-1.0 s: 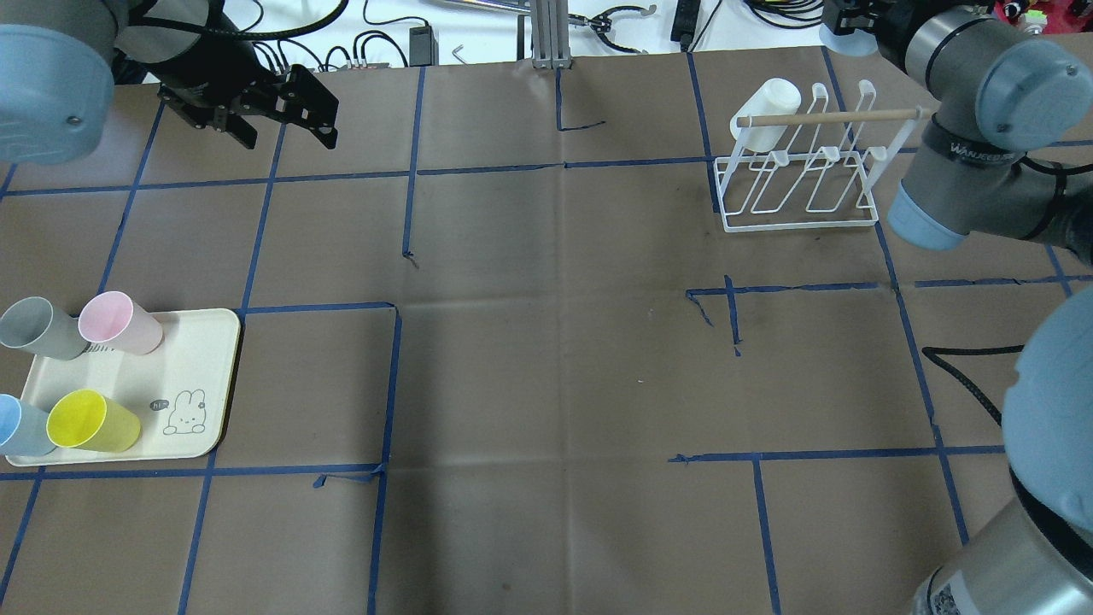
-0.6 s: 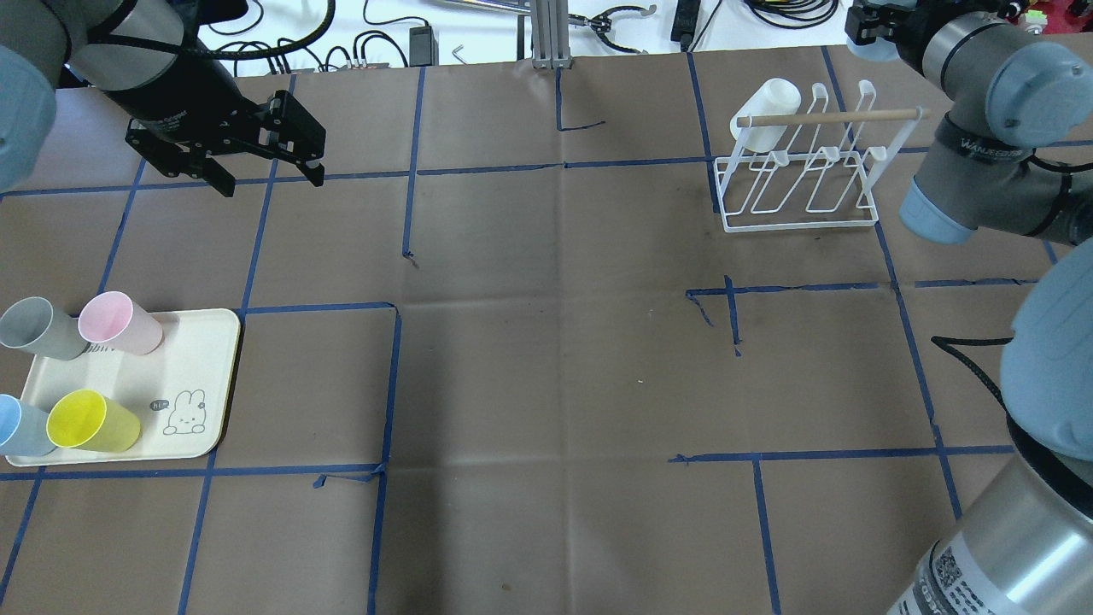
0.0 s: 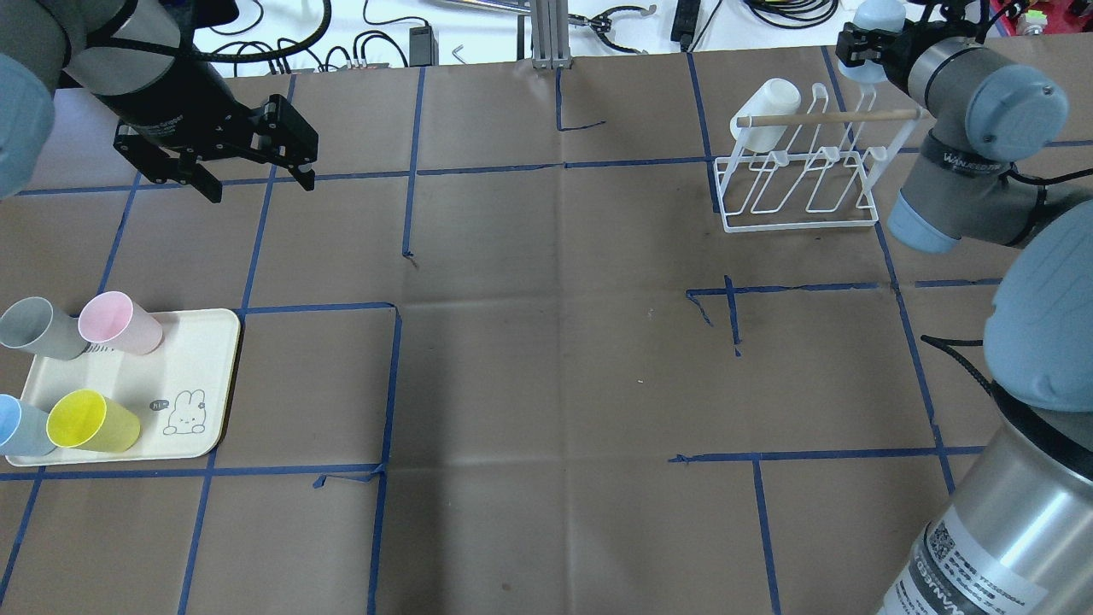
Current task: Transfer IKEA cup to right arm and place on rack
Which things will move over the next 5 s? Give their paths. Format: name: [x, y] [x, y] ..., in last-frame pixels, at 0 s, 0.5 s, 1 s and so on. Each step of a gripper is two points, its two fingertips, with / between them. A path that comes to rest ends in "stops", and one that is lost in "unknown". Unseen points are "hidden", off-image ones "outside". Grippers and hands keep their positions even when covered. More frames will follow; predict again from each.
light blue cup: [871, 39] [866, 55] [861, 71] [851, 106] [854, 111] [854, 111] [854, 111] hidden hidden hidden hidden
robot's left gripper: [224, 195]/[309, 184] [231, 199]/[317, 190] [239, 200]/[324, 192] [239, 200]/[324, 191] [239, 199]/[324, 191] [239, 199]/[324, 191] [239, 198]/[325, 191] [240, 198]/[325, 191] stops
robot's right gripper: [850, 28]/[897, 24] [842, 51]/[888, 47] [841, 60]/[887, 56] [836, 62]/[899, 58] [850, 30]/[918, 24] [840, 5]/outside [757, 49]/[829, 40] [738, 129]/[811, 125] [736, 188]/[819, 185] [734, 206]/[823, 205] [742, 212]/[835, 211]

